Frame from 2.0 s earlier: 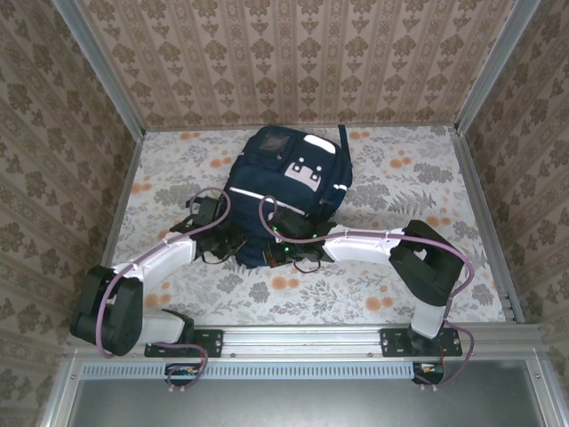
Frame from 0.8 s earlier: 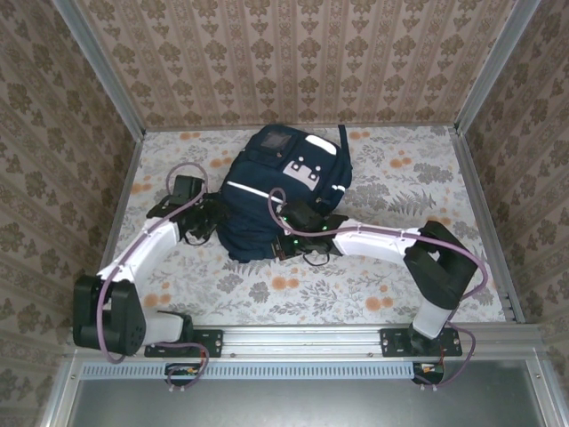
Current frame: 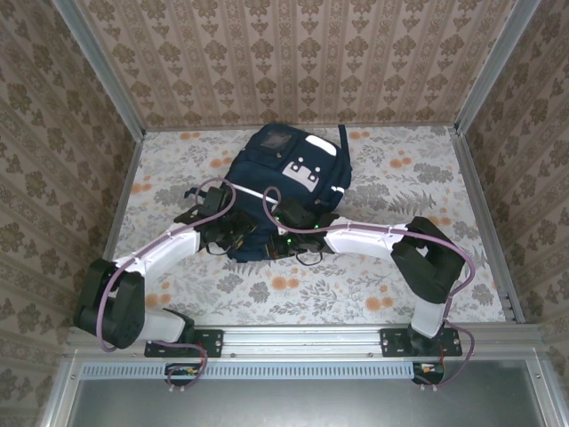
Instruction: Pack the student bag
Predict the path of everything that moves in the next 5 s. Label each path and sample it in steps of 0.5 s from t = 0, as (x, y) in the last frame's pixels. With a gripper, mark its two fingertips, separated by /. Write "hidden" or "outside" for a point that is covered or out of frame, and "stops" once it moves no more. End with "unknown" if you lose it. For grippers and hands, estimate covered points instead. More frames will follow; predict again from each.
robot's left gripper: (243, 239)/(253, 228) (249, 231)/(249, 231) (243, 229)/(243, 229) (240, 230)/(240, 230) (221, 234)/(232, 223) (224, 247)/(233, 234) (228, 245)/(236, 232) (234, 239)/(237, 233) (235, 237)/(235, 237) (234, 236)/(234, 236) (226, 234)/(226, 234)
robot's right gripper: (270, 250)/(270, 250) (270, 250)/(271, 250) (275, 249)/(275, 249) (282, 247)/(282, 247) (264, 245)/(264, 245) (251, 250)/(252, 250) (257, 253)/(257, 253) (255, 252)/(255, 252) (264, 250)/(264, 250) (272, 246)/(272, 245) (280, 240)/(280, 239)

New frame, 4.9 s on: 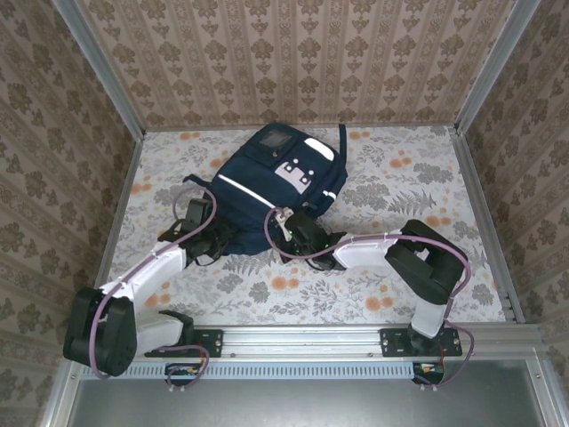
navy blue backpack: (275, 186) (271, 186) (266, 188) (262, 190) (263, 190) (276, 193) (293, 197) stops
robot's left gripper: (227, 234)/(227, 234) (218, 233)/(218, 233) (214, 235)/(214, 235) (209, 238)/(209, 238) (211, 238)/(211, 238) (213, 234)/(235, 219) (205, 228)/(230, 212) (202, 205)/(227, 195) (173, 209)/(206, 206) (166, 219)/(198, 216) (170, 214)/(201, 212)
robot's right gripper: (278, 240)/(279, 240) (285, 237)/(285, 237) (287, 237)/(287, 237) (299, 231)/(299, 231) (304, 228)/(304, 228) (326, 219)/(328, 219) (359, 207)/(365, 208) (347, 196)/(378, 197) (386, 197)/(421, 202) (396, 194)/(430, 202) (387, 208)/(421, 209)

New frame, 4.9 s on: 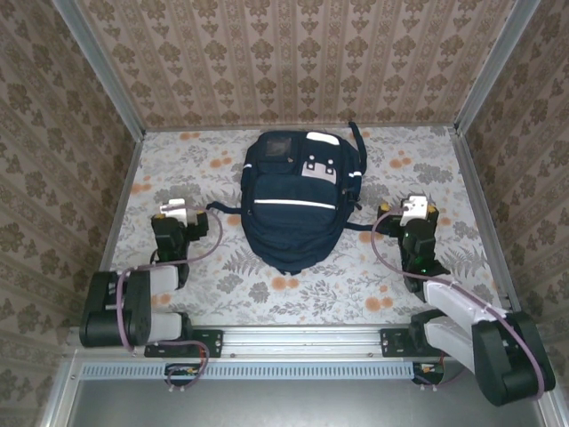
robot's left gripper: (166, 213)/(198, 211) (150, 201)/(184, 197) (176, 214)/(206, 214) (174, 198)/(205, 199) stops
robot's right gripper: (388, 204)/(422, 205) (386, 208)/(419, 207) (399, 202)/(430, 207) (385, 192)/(416, 194) (381, 194)/(411, 195) stops

